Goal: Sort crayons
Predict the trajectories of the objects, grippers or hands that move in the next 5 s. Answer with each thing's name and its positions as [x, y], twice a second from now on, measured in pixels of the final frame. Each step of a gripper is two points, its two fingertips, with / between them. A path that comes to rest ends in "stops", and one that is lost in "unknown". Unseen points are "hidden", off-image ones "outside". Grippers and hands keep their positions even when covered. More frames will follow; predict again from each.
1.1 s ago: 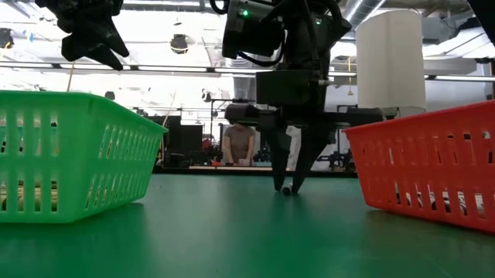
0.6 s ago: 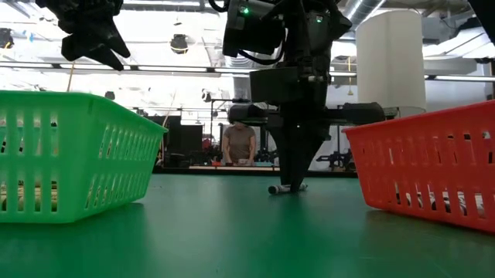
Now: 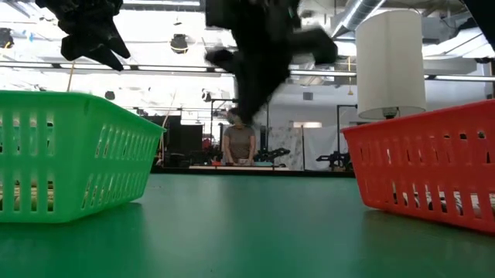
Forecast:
grey marker with black cap: [242, 120] [261, 2] hidden hidden hidden hidden hidden [430, 53] [435, 111] [440, 169] [442, 192]
robot's left gripper: [125, 69]/[130, 57] [123, 70]/[129, 59] [118, 55]/[122, 42] [114, 49]/[119, 35] [114, 50]/[119, 35] [114, 50]/[119, 35] [115, 49]/[118, 36] [115, 49]/[118, 36] [115, 49]/[118, 36] [115, 49]/[118, 36] [111, 47]/[113, 30]
robot's right gripper: [248, 125]/[248, 125] outside outside outside outside outside outside [432, 47]/[432, 47] [463, 146]/[462, 146] [450, 136]/[435, 144] outside

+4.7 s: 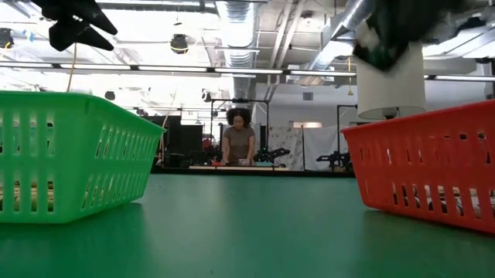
robot's left gripper: [115, 49]/[118, 36] [119, 34]/[120, 14] outside outside outside [92, 7]/outside [110, 45]/[86, 20] [113, 54]/[92, 33] [92, 54]/[61, 32] [97, 58]/[69, 38] [97, 59]/[69, 38]
robot's right gripper: [408, 43]/[394, 60] outside outside outside outside outside outside [439, 1]/[426, 11] [439, 43]/[427, 50] [440, 51]/[428, 58] [440, 51]/[428, 58]

